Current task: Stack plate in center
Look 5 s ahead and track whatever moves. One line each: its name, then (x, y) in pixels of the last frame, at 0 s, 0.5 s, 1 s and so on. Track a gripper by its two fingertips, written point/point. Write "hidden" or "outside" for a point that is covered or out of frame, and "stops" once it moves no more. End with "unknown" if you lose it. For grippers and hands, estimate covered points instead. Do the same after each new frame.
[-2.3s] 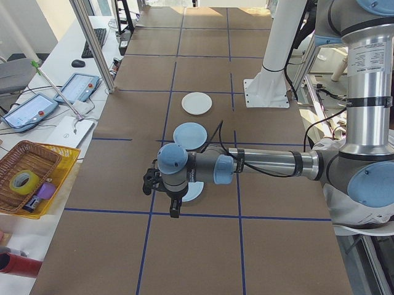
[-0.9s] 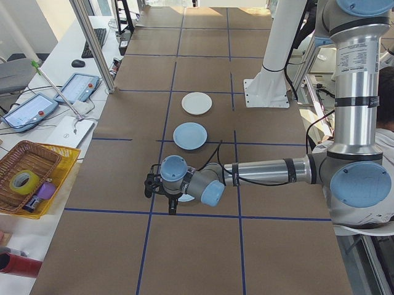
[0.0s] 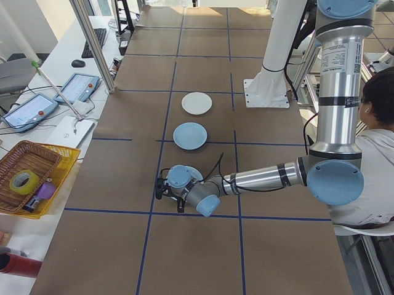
light blue plate: (185, 183) (188, 176) (191, 170) (190, 159) (183, 140) (187, 135) stops
robot gripper: (180, 213)/(181, 208) (181, 207)/(182, 202) (182, 201)/(183, 197) (182, 189)/(183, 185) (181, 167)/(182, 163) (184, 154)/(185, 150) (186, 151)/(187, 147) (189, 143)/(190, 140) (192, 131)/(194, 127) (196, 118)/(197, 114) (198, 115)/(199, 111)

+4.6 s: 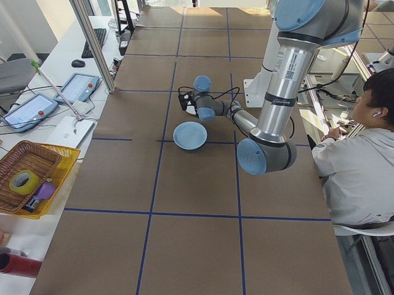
white plate: (196, 103) (196, 103) (196, 103) (196, 103) (195, 112) (193, 121) (192, 129) (191, 131) (190, 134) stops
robot gripper: (196, 115)/(198, 111) (198, 115)/(199, 111) (199, 115)/(201, 111) (201, 115)/(202, 111) (196, 126)/(197, 123) (192, 138)/(193, 134) (187, 150)/(188, 146) (184, 157)/(185, 154) (180, 165)/(181, 161) (176, 178)/(177, 175) (169, 204)/(170, 200)

